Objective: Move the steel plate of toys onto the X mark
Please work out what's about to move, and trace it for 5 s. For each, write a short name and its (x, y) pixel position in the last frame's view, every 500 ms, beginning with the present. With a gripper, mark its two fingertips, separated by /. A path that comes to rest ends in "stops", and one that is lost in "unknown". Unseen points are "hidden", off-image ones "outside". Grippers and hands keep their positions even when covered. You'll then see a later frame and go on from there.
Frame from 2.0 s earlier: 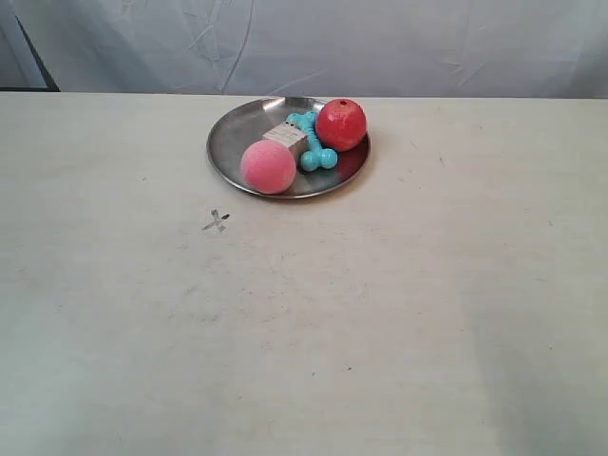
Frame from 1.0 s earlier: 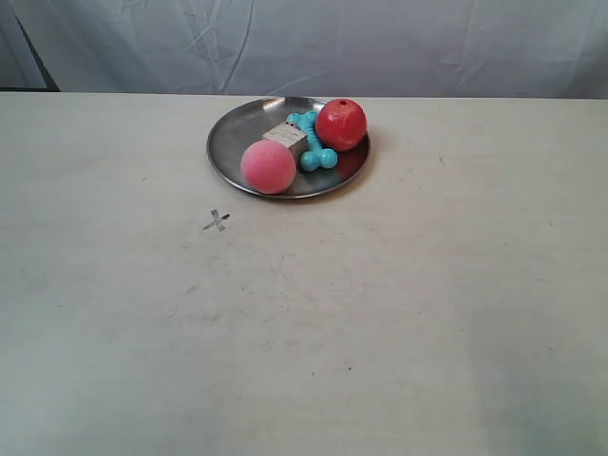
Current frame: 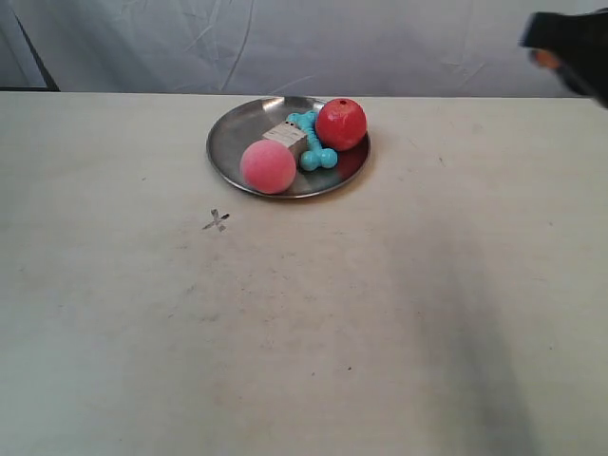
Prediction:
round steel plate of toys: (289, 147) (289, 147) (289, 147) (289, 147) (289, 146) (291, 141) (293, 136) (291, 138) (286, 143) (279, 146) (274, 139)
robot's left gripper: outside (195, 99)/(195, 99) (194, 152)/(207, 131) (202, 165)/(218, 143) (218, 166)/(236, 147) (228, 168)/(243, 153) (237, 161)/(239, 159) (237, 162)/(238, 160) (226, 167)/(227, 166) (218, 175)/(220, 174) (208, 165)/(211, 163)
robot's right gripper: (533, 51)/(533, 51) (375, 140)/(375, 140) (370, 180)/(390, 195) (362, 161)/(378, 180) (345, 163)/(361, 181) (350, 171)/(355, 177) (355, 176)/(358, 178) (354, 177)/(356, 179) (346, 181)/(347, 183) (338, 182)/(340, 184) (338, 179)/(340, 182)

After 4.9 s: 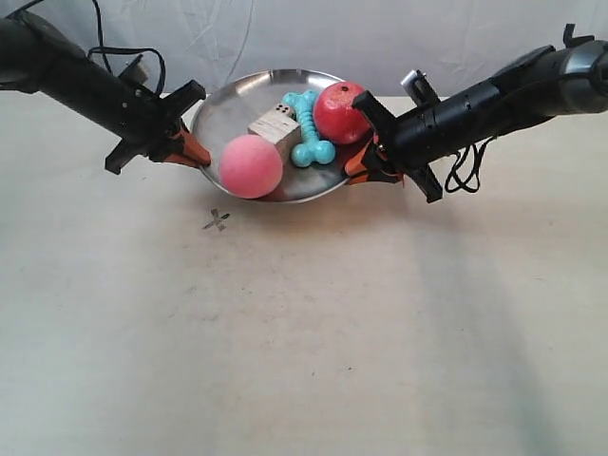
round steel plate of toys: (280, 135) (248, 155) (215, 194) (208, 212) (201, 229) (198, 240) (193, 248) (189, 249) stops
robot's left gripper: (212, 164)/(214, 162) (167, 201)/(174, 197) (130, 258)/(141, 252) (111, 310)/(123, 304) (111, 302)/(123, 296) (111, 301)/(126, 294) (96, 317)/(123, 306) (87, 306)/(115, 297) (85, 297)/(110, 289) (70, 211)/(71, 211) outside
robot's right gripper: (339, 176)/(341, 178) (313, 198)/(316, 201) (290, 228)/(293, 230) (276, 273)/(279, 274) (275, 266)/(278, 267) (261, 259)/(286, 272) (262, 259)/(286, 271) (277, 256)/(303, 267) (286, 250)/(313, 258) (362, 180)/(363, 180) (484, 95)/(485, 95)

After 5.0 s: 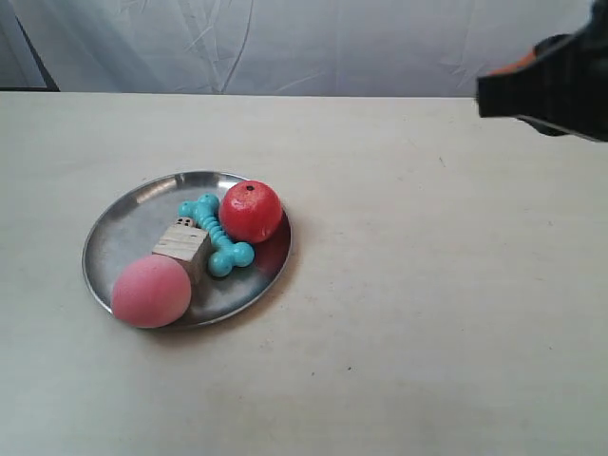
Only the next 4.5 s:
robot's right gripper: (484, 95)/(485, 95) outside outside outside outside stops

